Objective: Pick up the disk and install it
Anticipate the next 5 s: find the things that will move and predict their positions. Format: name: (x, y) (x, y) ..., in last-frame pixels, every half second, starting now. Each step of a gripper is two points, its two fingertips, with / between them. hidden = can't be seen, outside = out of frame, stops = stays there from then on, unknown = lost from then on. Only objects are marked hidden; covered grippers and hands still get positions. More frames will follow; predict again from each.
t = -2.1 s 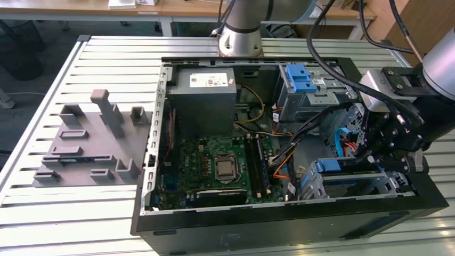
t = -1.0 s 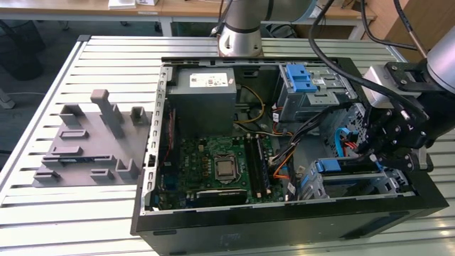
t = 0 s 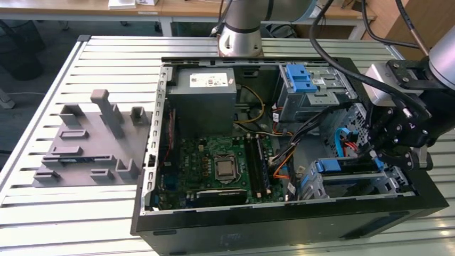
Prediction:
gripper: (364, 154)/(365, 156) (365, 155)/(365, 155) (365, 155)/(365, 155) (365, 155)/(365, 155) (364, 155)/(364, 155) (363, 155)/(363, 155) (365, 152)/(365, 152) (360, 151)/(360, 151) (356, 150)/(356, 150) (358, 146)/(358, 146) (356, 144)/(356, 145)

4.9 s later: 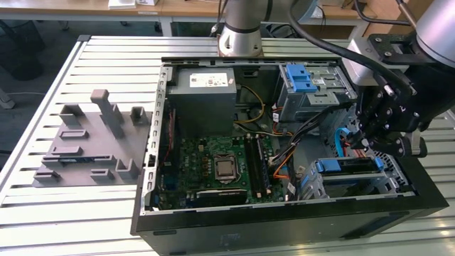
gripper: (357, 145)/(357, 145) (356, 142)/(356, 142) (356, 138)/(356, 138) (354, 133)/(354, 134) (353, 132)/(353, 133) (351, 129)/(353, 133) (350, 129)/(352, 133) (349, 129)/(352, 137) (349, 132)/(352, 140) (349, 136)/(353, 144) (350, 141)/(352, 147)

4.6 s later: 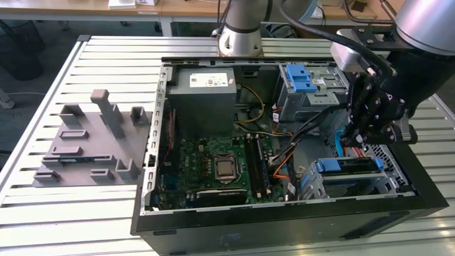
gripper: (349, 137)/(353, 145) (350, 142)/(352, 146) (348, 141)/(350, 145) (349, 143)/(350, 146) (347, 146)/(349, 149) (347, 146)/(349, 149) (347, 147)/(348, 150) (347, 150)/(348, 153) stops

